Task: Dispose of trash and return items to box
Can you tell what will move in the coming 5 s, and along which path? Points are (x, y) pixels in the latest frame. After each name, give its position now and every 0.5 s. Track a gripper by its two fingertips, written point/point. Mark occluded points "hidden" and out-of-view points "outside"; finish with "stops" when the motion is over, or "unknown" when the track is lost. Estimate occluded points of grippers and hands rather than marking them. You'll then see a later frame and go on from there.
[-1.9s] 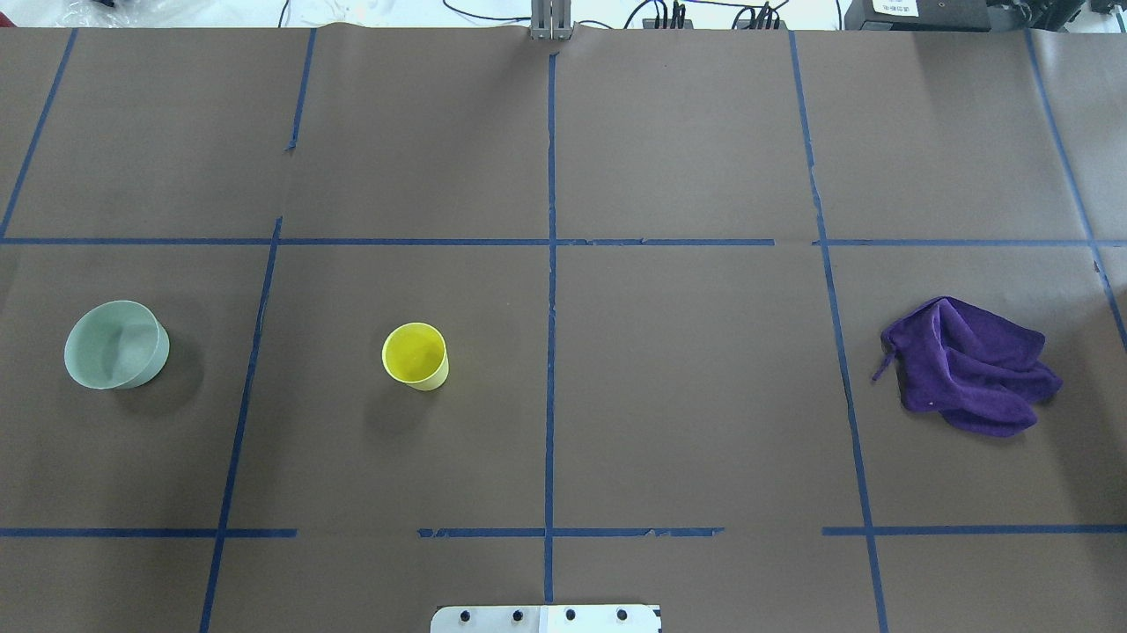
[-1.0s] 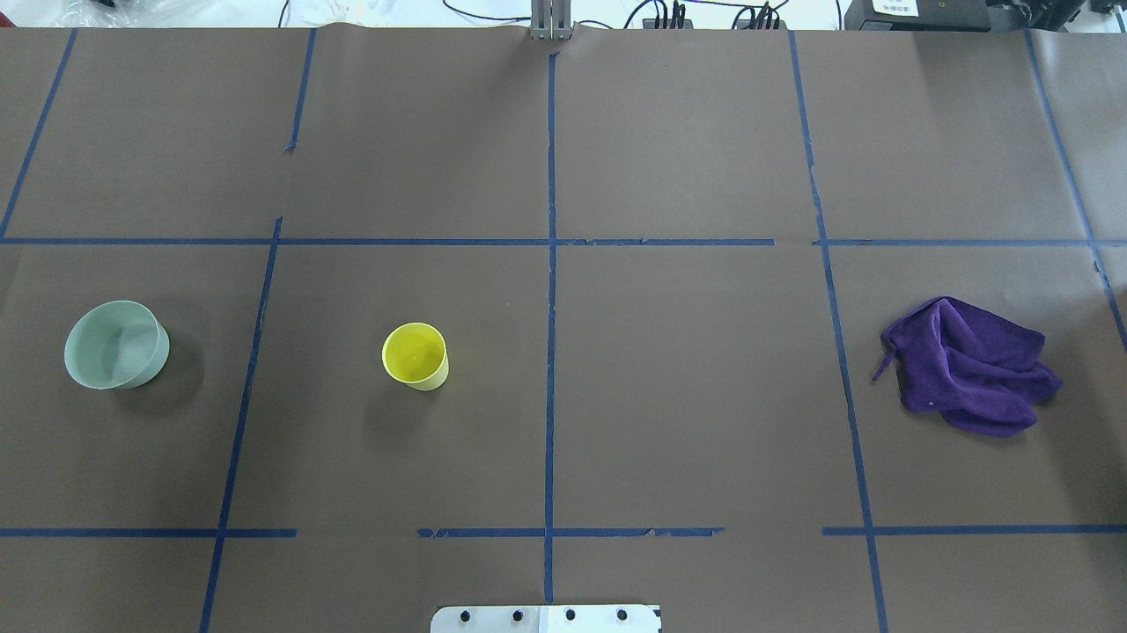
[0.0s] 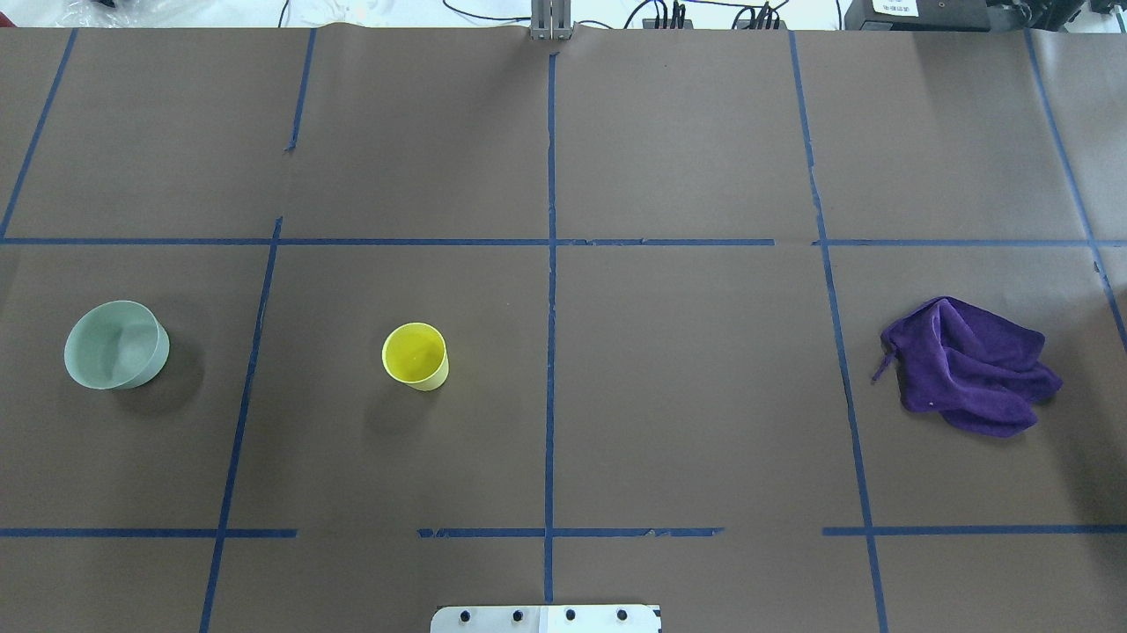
yellow cup: (416, 355) (416, 355) (415, 354) (409, 345) (402, 335) (398, 329) hidden hidden hidden hidden hidden
left gripper: outside (208, 212)/(183, 216) (394, 310)/(370, 314) (394, 317)/(375, 321) (393, 324)/(380, 328) (393, 329)/(384, 332) outside outside outside outside outside

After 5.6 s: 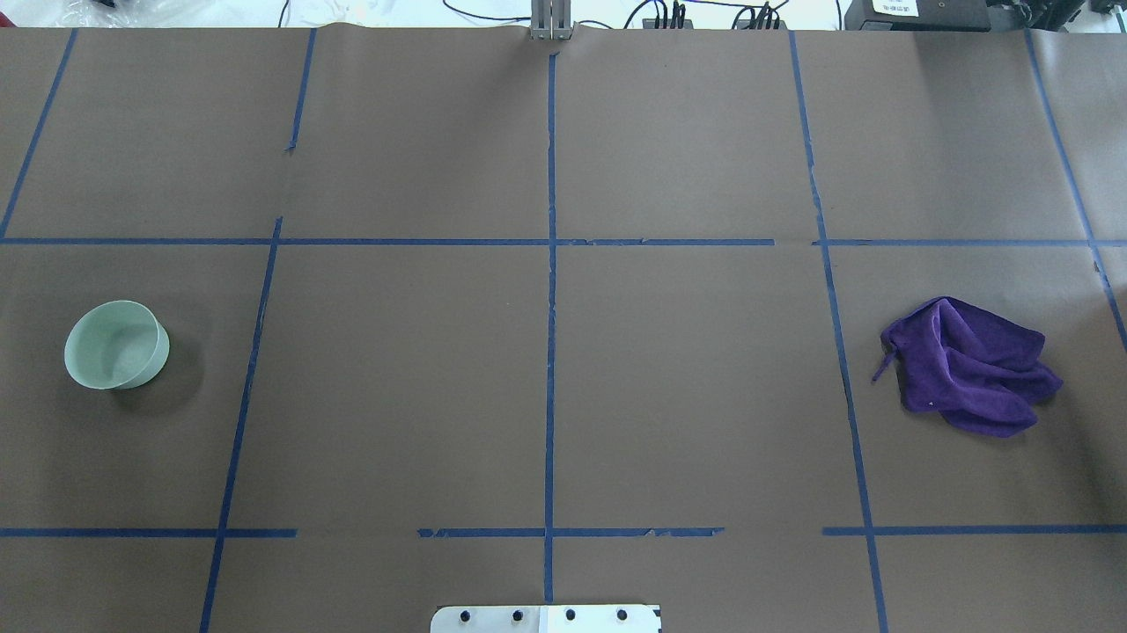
purple cloth: (969, 364) (969, 364) (969, 364) (968, 365) (990, 350) (1042, 313) hidden hidden hidden hidden hidden
right gripper: outside (1039, 264)/(1058, 262) (962, 322)/(978, 327) (915, 359)/(934, 371) (951, 342)/(972, 355) (1051, 286)/(1064, 294) outside outside outside outside (1062, 248)/(1081, 244)

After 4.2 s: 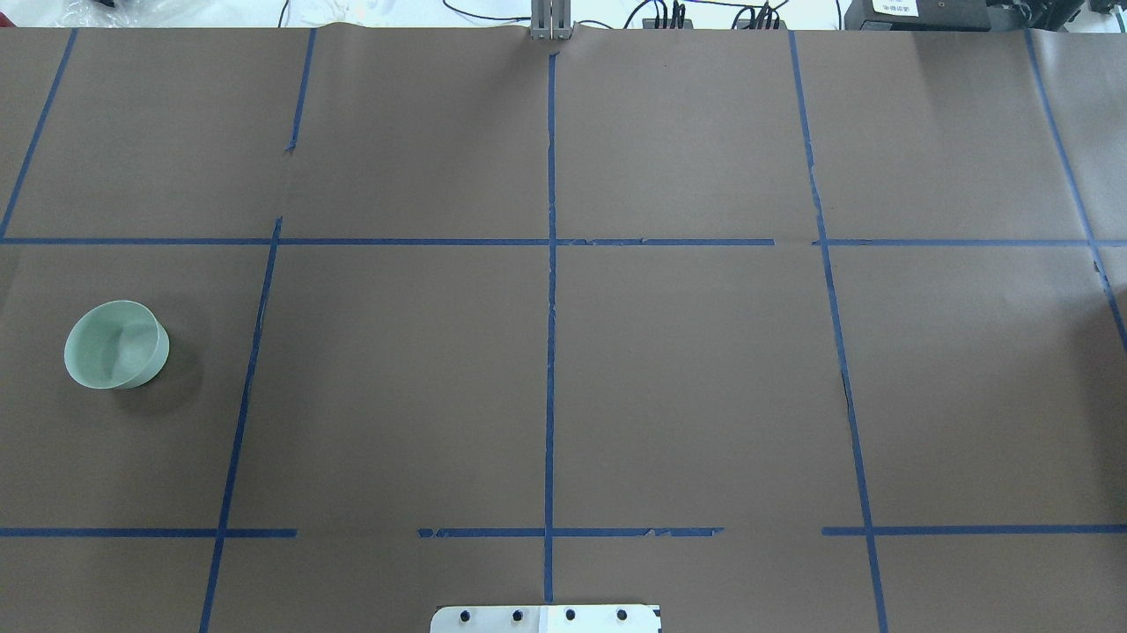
pale green bowl: (116, 345) (116, 345) (116, 345) (116, 345) (120, 356) (88, 345) hidden hidden hidden hidden hidden
left gripper: outside (58, 232)/(37, 236) (87, 310)/(68, 316) (98, 341)/(81, 348) (98, 346)/(81, 351) (58, 327)/(47, 331) outside outside outside outside outside
right gripper: outside (1087, 244)/(1106, 241) (1039, 251)/(1056, 248) stops

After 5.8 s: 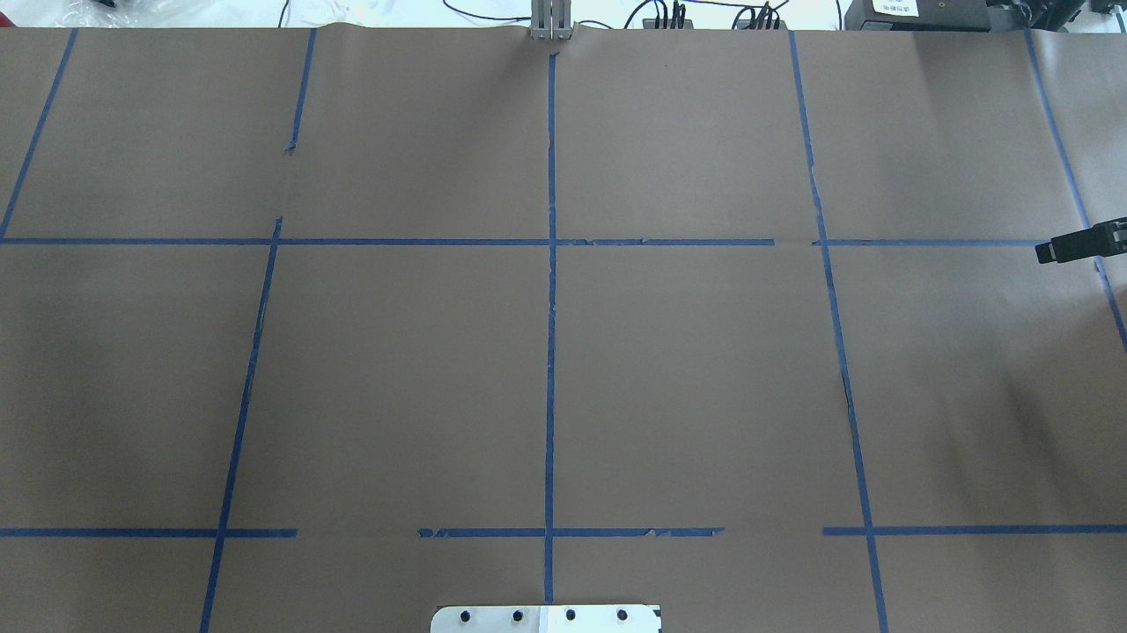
right gripper: (1035, 253)/(1055, 250) (1035, 253)/(1055, 250) (1039, 253)/(1059, 250) (1084, 257)/(1104, 253) outside outside outside outside outside outside outside

